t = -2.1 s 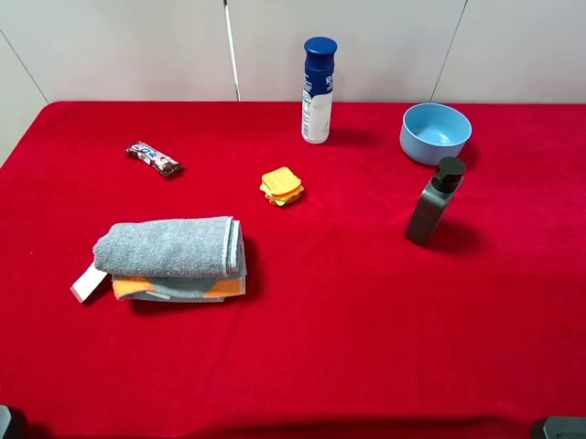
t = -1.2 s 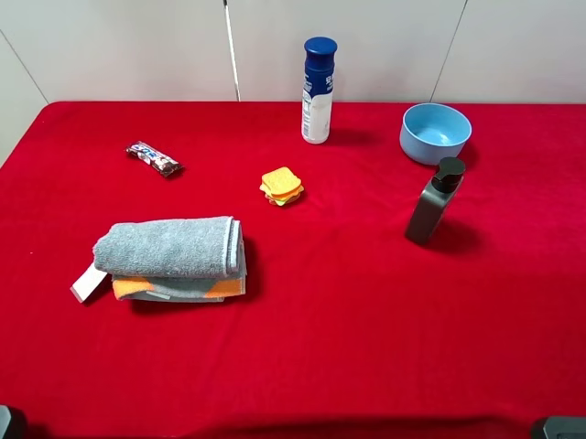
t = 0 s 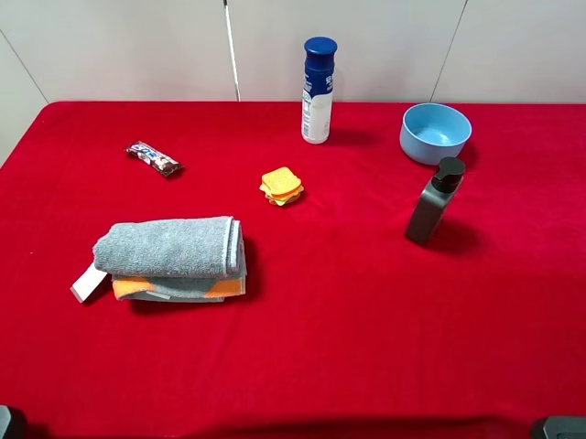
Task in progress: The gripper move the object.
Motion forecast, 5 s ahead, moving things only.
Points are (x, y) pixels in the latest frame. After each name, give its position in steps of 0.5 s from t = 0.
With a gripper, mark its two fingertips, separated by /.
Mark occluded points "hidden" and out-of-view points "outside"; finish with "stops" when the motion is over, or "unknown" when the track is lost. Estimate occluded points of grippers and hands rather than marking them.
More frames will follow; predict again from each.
black robot gripper: outside outside outside outside outside outside (430, 101)/(389, 73) (359, 109)/(323, 87) (290, 125)/(266, 114) (260, 151)/(247, 147) (242, 167)/(284, 141)

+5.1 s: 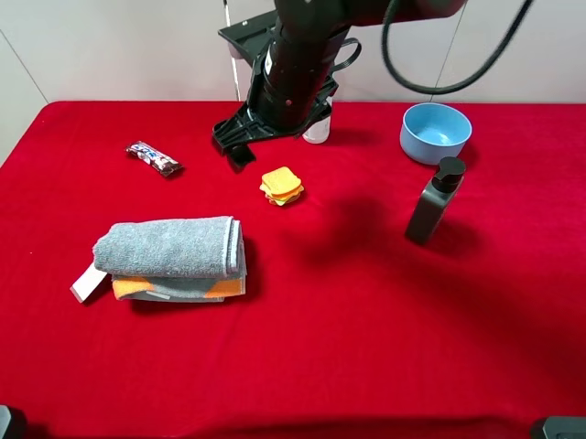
toy sandwich: (281, 186) (281, 186) (281, 186) (282, 185) (283, 185) (286, 184) (289, 183) (288, 184) (289, 179) (296, 158) (310, 159)
black robot gripper: (238, 169)/(298, 135) (243, 178)/(300, 145) (248, 187)/(302, 155) (255, 193)/(306, 163) (263, 194)/(312, 167) (268, 193)/(310, 170) (273, 191)/(303, 174) (273, 192)/(302, 174) (274, 187)/(302, 170) (278, 167)/(310, 149) (291, 169)/(321, 148)

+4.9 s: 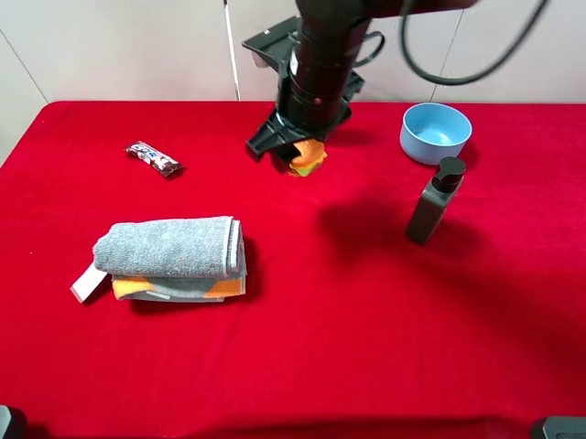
toy sandwich: (304, 155) (355, 180) (418, 207) (471, 237) (510, 230) (515, 258) (513, 282) (501, 292) (493, 298) stops
black robot gripper: (285, 165)/(316, 145) (338, 191)/(361, 166) (406, 219)/(416, 189) (459, 248)/(468, 219) (498, 237)/(511, 215) (500, 260)/(521, 244) (497, 283)/(521, 270) (483, 292)/(512, 281) (476, 299)/(505, 288) stops

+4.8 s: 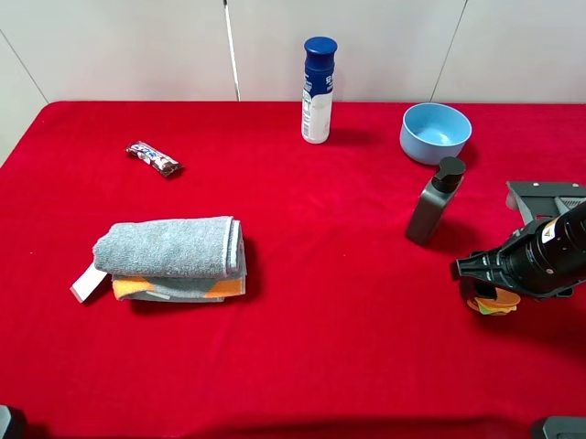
black robot gripper: (476, 297)/(505, 285) (477, 297)/(505, 285) (468, 296)/(518, 283) (496, 280)/(541, 268) (525, 264)/(563, 253) (554, 248)/(584, 238) outside outside outside outside outside

